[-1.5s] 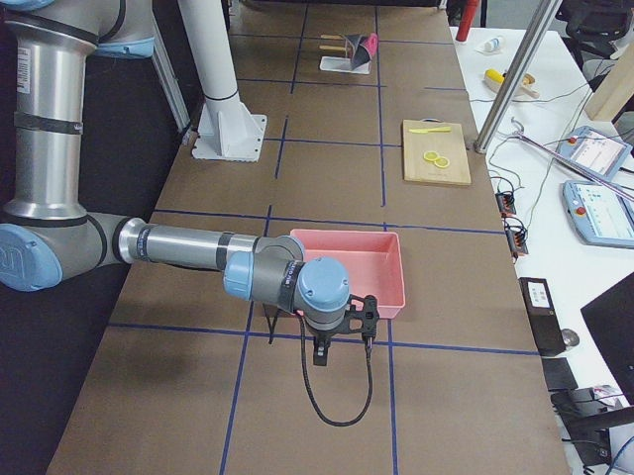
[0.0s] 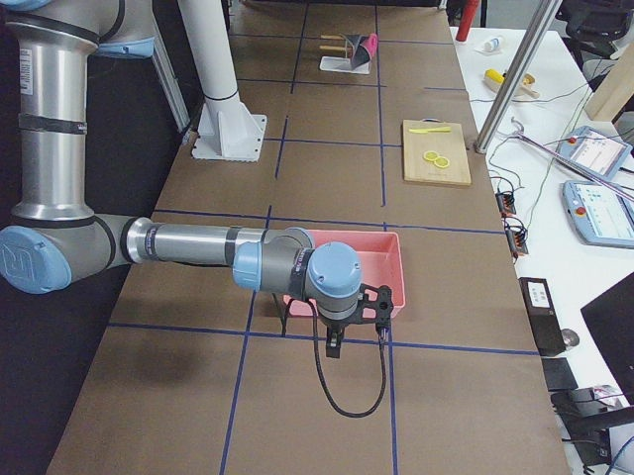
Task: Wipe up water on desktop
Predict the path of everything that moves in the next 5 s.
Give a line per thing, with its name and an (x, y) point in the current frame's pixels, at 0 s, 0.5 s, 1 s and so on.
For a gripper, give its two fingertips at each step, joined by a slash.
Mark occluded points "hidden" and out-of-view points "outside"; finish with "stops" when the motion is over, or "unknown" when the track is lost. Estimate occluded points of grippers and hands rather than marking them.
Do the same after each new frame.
robot's left gripper: outside (364, 5)/(366, 11) (366, 22)/(367, 26) (376, 29)/(377, 34) (376, 32)/(377, 36) (373, 33)/(374, 36) (373, 34)/(374, 37) (373, 35)/(374, 38) (373, 36)/(374, 38) (373, 37)/(373, 37) (377, 30)/(377, 30)
robot's right gripper: (340, 308)/(336, 346) (347, 301)/(343, 339) (349, 298)/(345, 336) (349, 297)/(346, 335) (349, 293)/(346, 331) stops

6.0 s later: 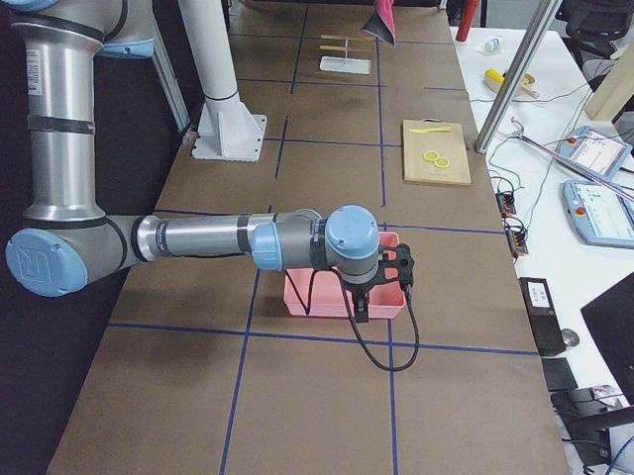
pink and grey cloth: (380, 22) (381, 26) (381, 31) (370, 46) (360, 62) (349, 77) (345, 80) (340, 82) (336, 85) stops
robot's left gripper: outside (391, 1)/(392, 1) (387, 15)/(387, 15) (378, 30)/(379, 30) (366, 44)/(366, 44) (356, 53)/(356, 53) (347, 58)/(347, 58) (342, 60)/(342, 60) stops
robot's right gripper: (360, 275)/(362, 312) (377, 205)/(382, 236) (378, 125)/(386, 150) (353, 90)/(367, 109) (331, 79)/(346, 95) (325, 75)/(342, 89) (326, 72)/(344, 85) (327, 74)/(344, 87) (325, 74)/(342, 86) (327, 75)/(338, 84) (332, 79)/(332, 79)

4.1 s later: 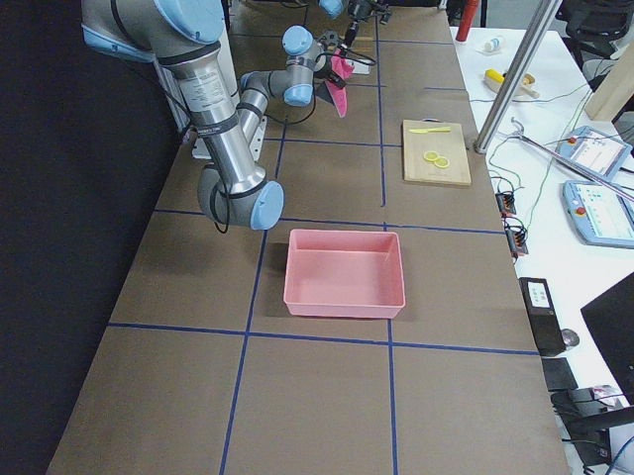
pink and grey cloth: (336, 85) (335, 83) (335, 82) (334, 84) (334, 89) (333, 93) (335, 107) (338, 121) (335, 133) (327, 144) (324, 157)
robot's left gripper: (341, 60)/(341, 60) (341, 60)/(341, 60) (341, 60)/(341, 60) (341, 60)/(341, 60) (342, 57)/(342, 57) (345, 56)/(344, 55) (354, 48)/(355, 48) (373, 43)/(374, 45) (380, 39)/(379, 46) (383, 33)/(380, 42) (383, 30)/(380, 38)
robot's right gripper: (325, 74)/(342, 86) (327, 76)/(337, 84) (332, 79)/(332, 79) (331, 78)/(331, 79) (331, 78)/(331, 78) (331, 78)/(331, 78) (328, 85)/(329, 85) (338, 104)/(338, 104) (339, 121)/(339, 121) (321, 123)/(321, 123) (310, 134)/(310, 135)

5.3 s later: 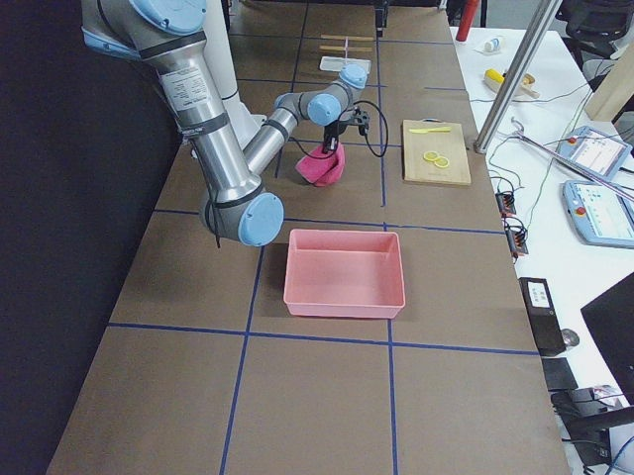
pink and grey cloth: (322, 165) (350, 182) (366, 195) (368, 199) (338, 179) (320, 170) (306, 163) (330, 178) (352, 185) (372, 184) (385, 190)
robot's left gripper: (383, 30)/(379, 38) (383, 30)/(379, 38) (383, 30)/(379, 38) (382, 30)/(378, 39) (383, 29)/(379, 38) (383, 29)/(379, 38) (382, 25)/(379, 35) (387, 4)/(381, 14) outside outside outside
robot's right gripper: (323, 152)/(323, 152) (352, 177)/(352, 178) (379, 199)/(379, 199) (367, 191)/(367, 191) (335, 168)/(335, 169) (301, 151)/(301, 152) (307, 157)/(307, 157) (335, 180)/(335, 180) (365, 200)/(365, 200) (393, 190)/(393, 190) (379, 160)/(378, 161)

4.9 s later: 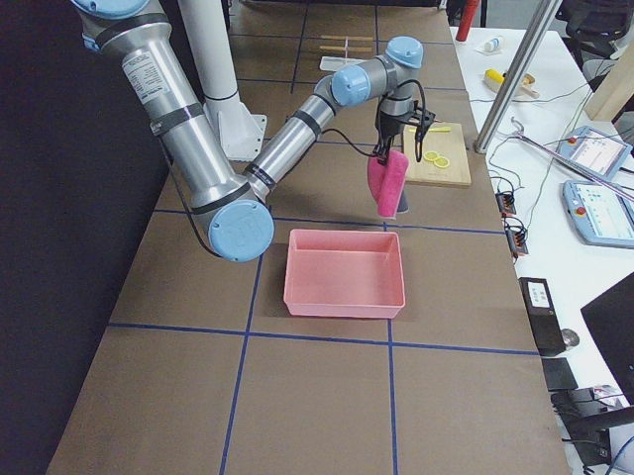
pink and grey cloth: (388, 183) (374, 216) (359, 250) (347, 278) (342, 284) stops
robot's right gripper: (383, 165)/(383, 165) (370, 179)/(370, 179) (348, 227)/(348, 228) (350, 225)/(350, 240) (356, 212)/(357, 241) (357, 234)/(358, 265) (342, 258)/(340, 291) (331, 292)/(327, 327) (333, 312)/(330, 349) stops

